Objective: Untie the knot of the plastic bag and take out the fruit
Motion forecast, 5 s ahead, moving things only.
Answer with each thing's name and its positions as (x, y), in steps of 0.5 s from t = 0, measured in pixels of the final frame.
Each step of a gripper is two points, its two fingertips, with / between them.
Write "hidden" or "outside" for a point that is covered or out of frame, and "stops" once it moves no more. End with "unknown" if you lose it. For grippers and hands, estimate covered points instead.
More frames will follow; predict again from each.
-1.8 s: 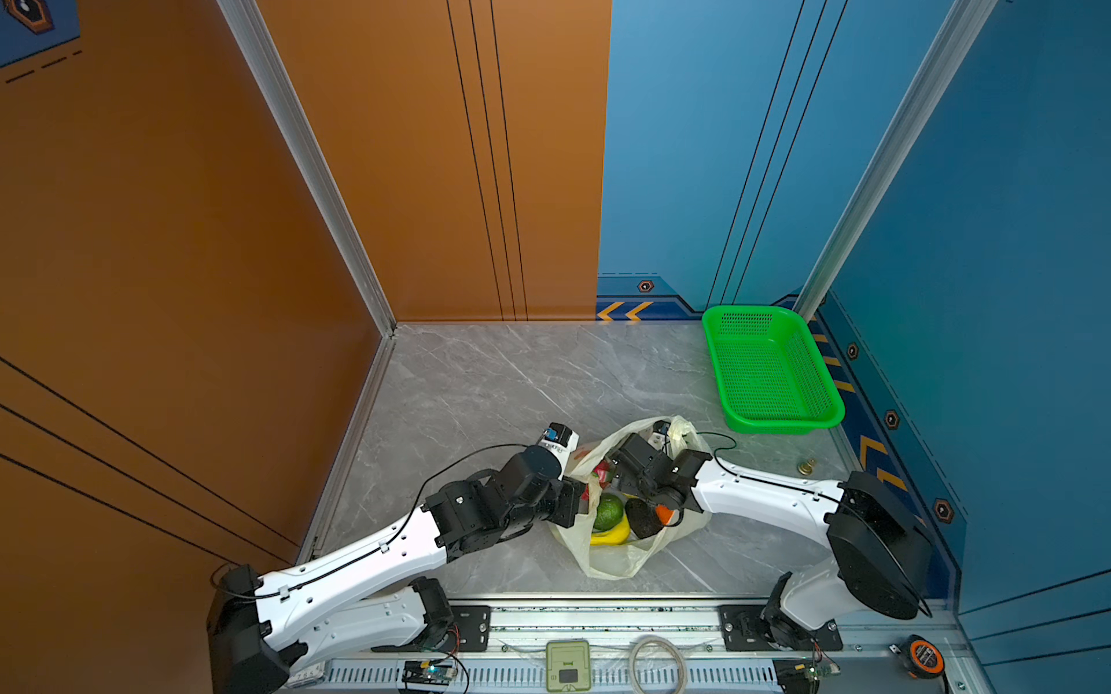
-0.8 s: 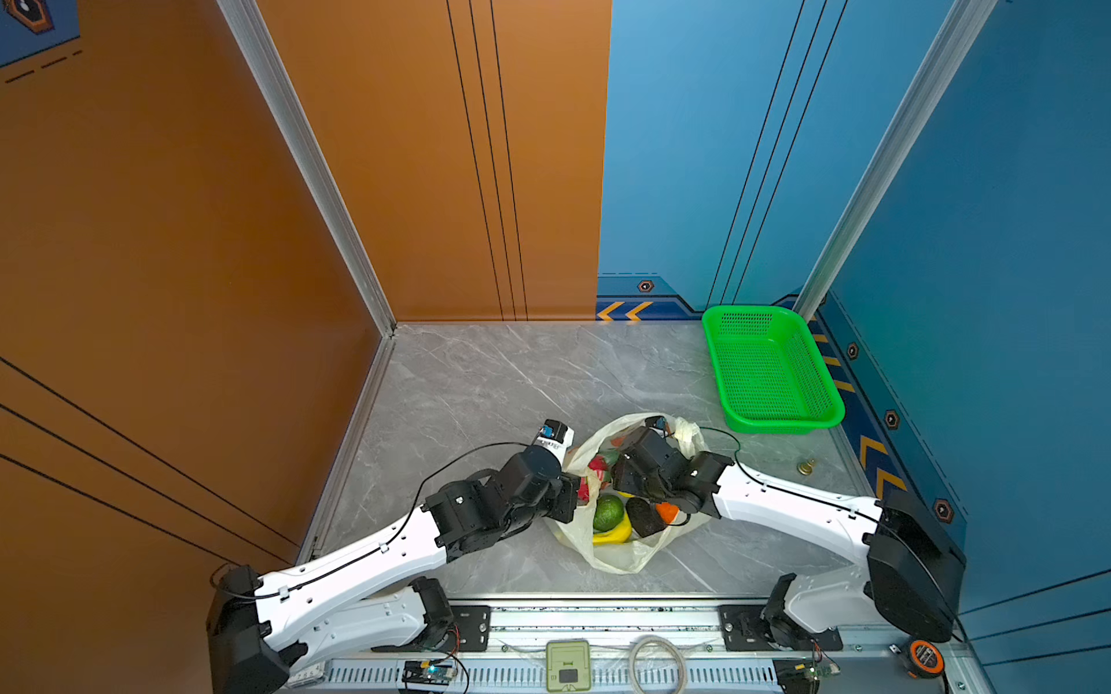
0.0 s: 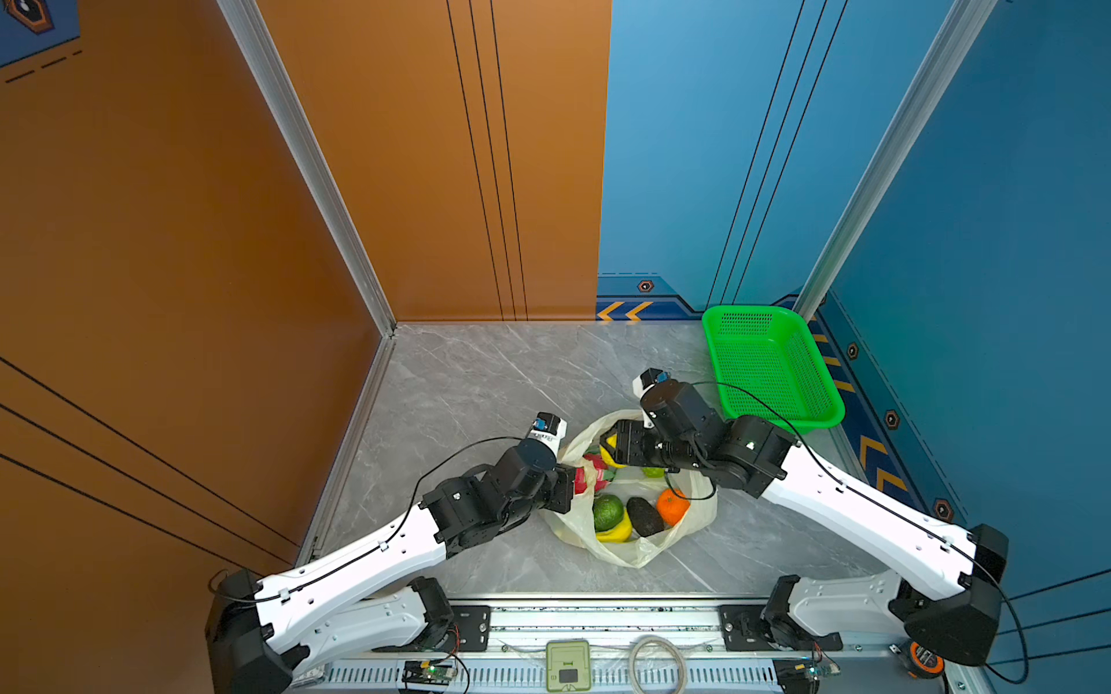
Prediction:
yellow apple: (614, 449) (684, 354) (750, 363) (748, 377) (748, 384) hidden (748, 383) stops
robot's left gripper: (574, 471)/(575, 471) (574, 470)/(575, 470) (574, 470)/(575, 470) (574, 470)/(575, 470) (571, 470)/(572, 470) (574, 476)/(575, 476) (569, 473)/(570, 474) (567, 472)/(568, 472) (564, 474)/(565, 475) (569, 513)/(570, 514) (567, 511)/(568, 512)
robot's right gripper: (603, 440)/(629, 443) (674, 340)/(697, 351) (743, 346)/(763, 361) (734, 365)/(761, 383) (722, 350)/(761, 369) (670, 362)/(713, 374) (596, 441)/(644, 437) (597, 490)/(645, 480) (615, 521)/(660, 507) (612, 540)/(658, 529) (585, 518)/(631, 519)

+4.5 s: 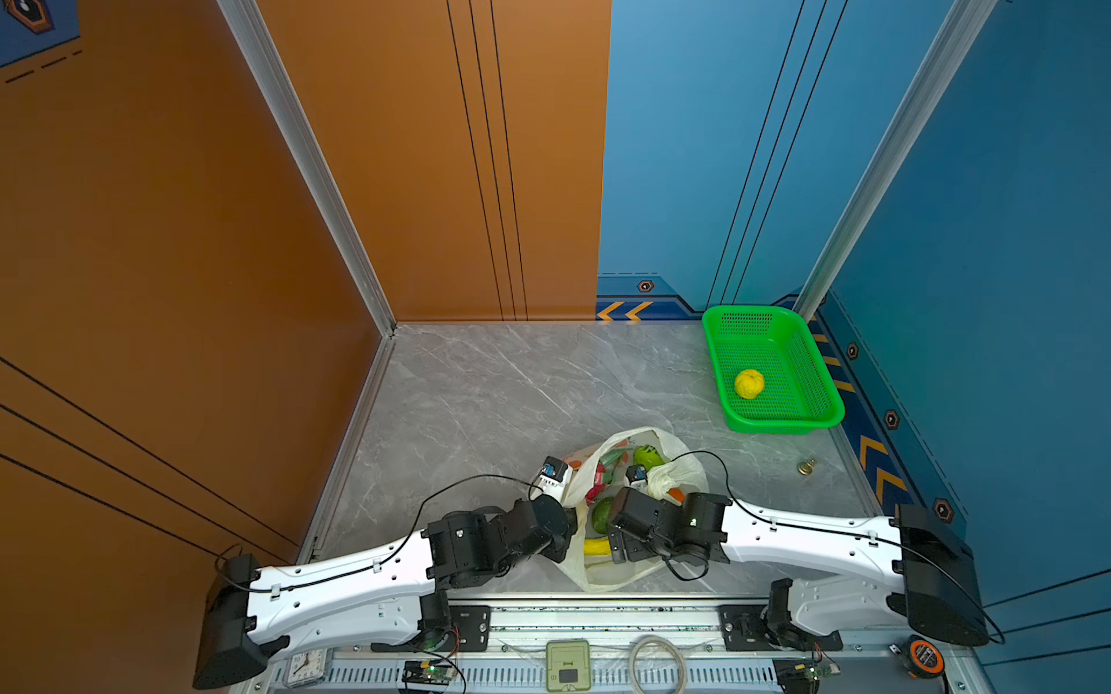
dark green round fruit: (606, 515) hidden hidden hidden (609, 467) (653, 408) (731, 374) (751, 386) (748, 406) (747, 409) hidden
robot's right gripper: (612, 540)/(658, 529) (585, 518)/(631, 519) (590, 514)/(620, 518) (596, 510)/(623, 513) (595, 485)/(623, 485) (629, 396)/(656, 401) (738, 361)/(760, 376) (744, 371)/(765, 386) (734, 376)/(767, 396) (726, 353)/(766, 374) (636, 374)/(681, 381)

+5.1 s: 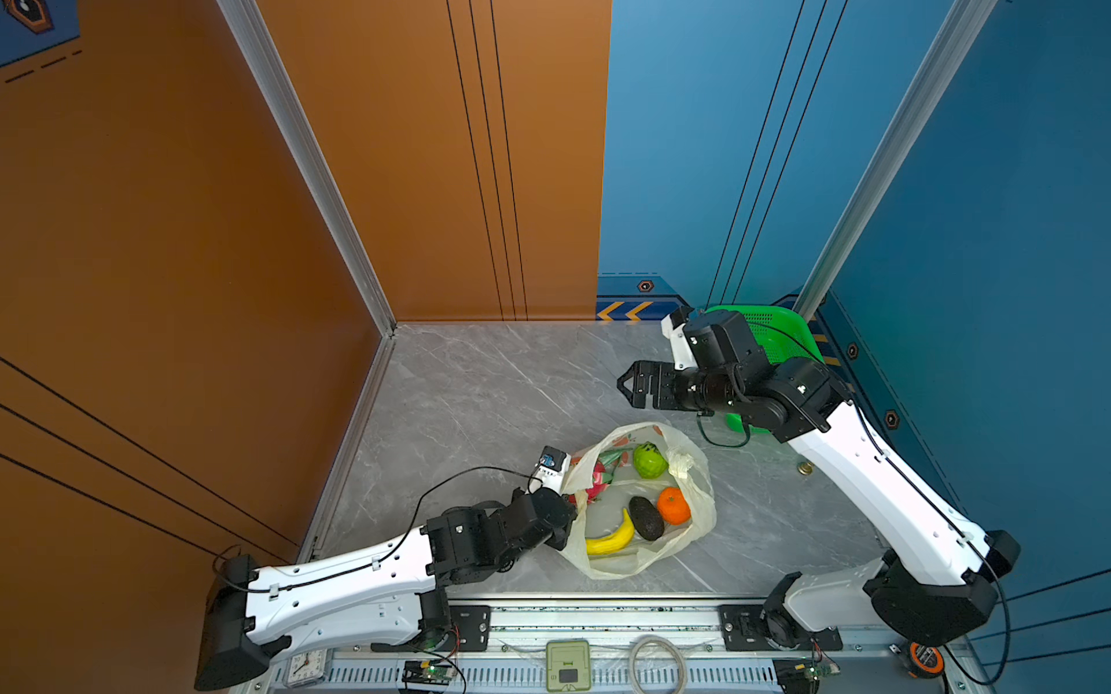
black avocado: (646, 519) (646, 519) (646, 519) hidden hidden hidden (647, 519) (646, 520) (643, 520) (634, 518) (639, 494)
robot's right gripper: (620, 384)/(665, 388) (587, 441)/(635, 435) (599, 477)/(648, 465) (600, 511)/(648, 486) (613, 539)/(658, 509) (617, 534)/(662, 513) (612, 513)/(659, 512) (621, 519)/(658, 520) (627, 515)/(650, 515) (616, 513)/(640, 512) (614, 501)/(639, 498)

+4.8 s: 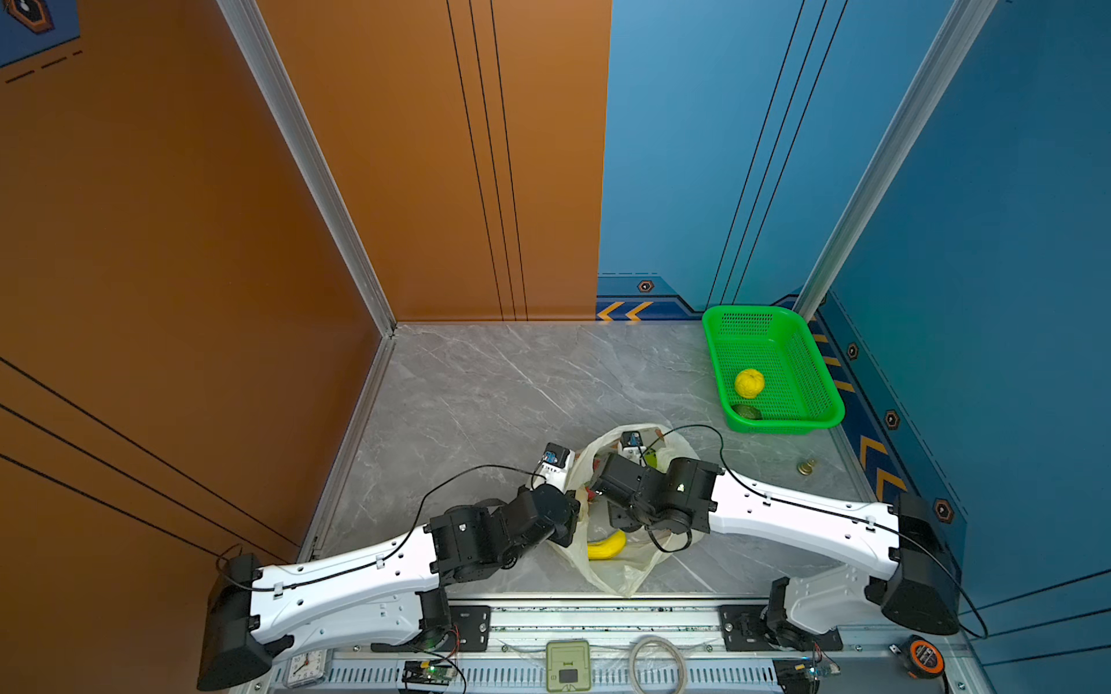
black avocado: (623, 514) (662, 464) (701, 415) (741, 384) (745, 385) (739, 388) hidden hidden (736, 389) stops
robot's right gripper: (612, 504)/(637, 502) (603, 477)/(629, 473) (651, 394)/(676, 398) (739, 372)/(760, 384) (738, 377)/(762, 389) (732, 368)/(772, 386) (694, 366)/(738, 379) (597, 418)/(645, 417) (592, 467)/(640, 466) (609, 518)/(655, 501) (601, 542)/(643, 515)

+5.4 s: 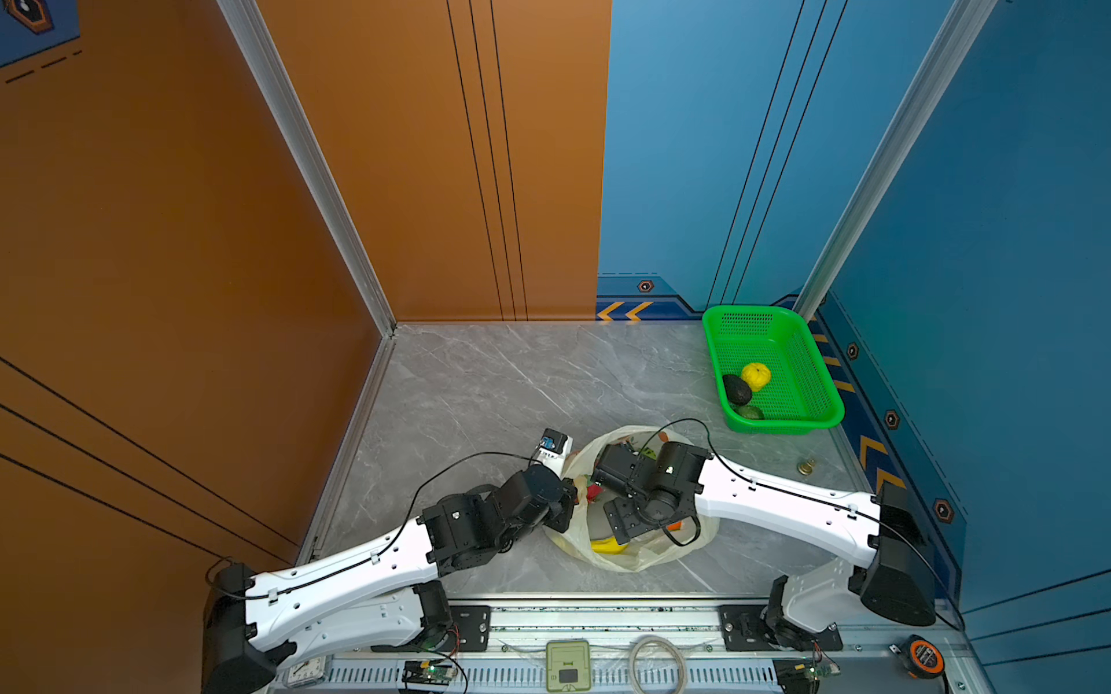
orange: (670, 514) hidden hidden hidden hidden (632, 501) (621, 498) (611, 494) (599, 496) (601, 510) (602, 521)
light green fruit: (644, 465) hidden hidden hidden hidden hidden hidden hidden hidden hidden (621, 463)
robot's right gripper: (619, 528)/(662, 511) (618, 520)/(663, 513) (637, 503)/(685, 502) (613, 504)/(660, 503) (613, 504)/(656, 502) (620, 495)/(651, 494) (617, 492)/(647, 491) (611, 480)/(641, 479) (588, 495)/(618, 492) (583, 506)/(617, 503) (584, 518)/(623, 517)

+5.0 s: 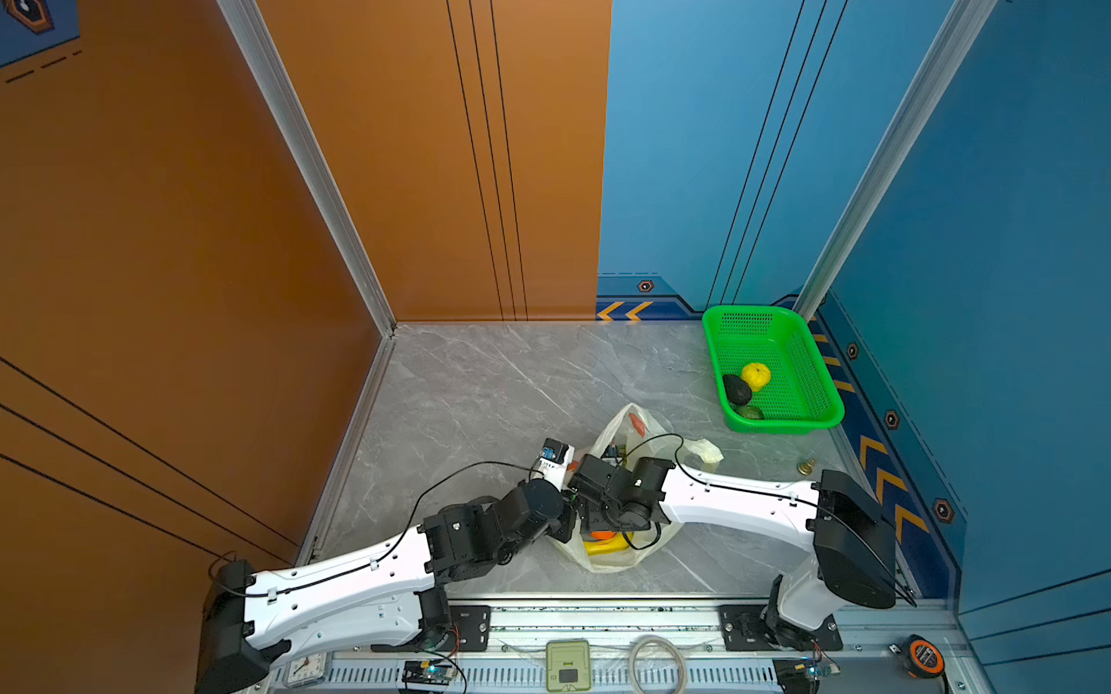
orange: (602, 522) (604, 522) (607, 505) (617, 473) (683, 391) (766, 374) (774, 386) (778, 391) stops
robot's right gripper: (584, 519)/(624, 518) (588, 516)/(616, 515) (593, 509)/(621, 509) (603, 472)/(632, 473) (678, 377)/(704, 388) (764, 360)/(786, 377) (772, 376)/(792, 391) (765, 377)/(794, 397) (755, 357)/(790, 378) (669, 389)/(712, 398) (605, 461)/(650, 457)

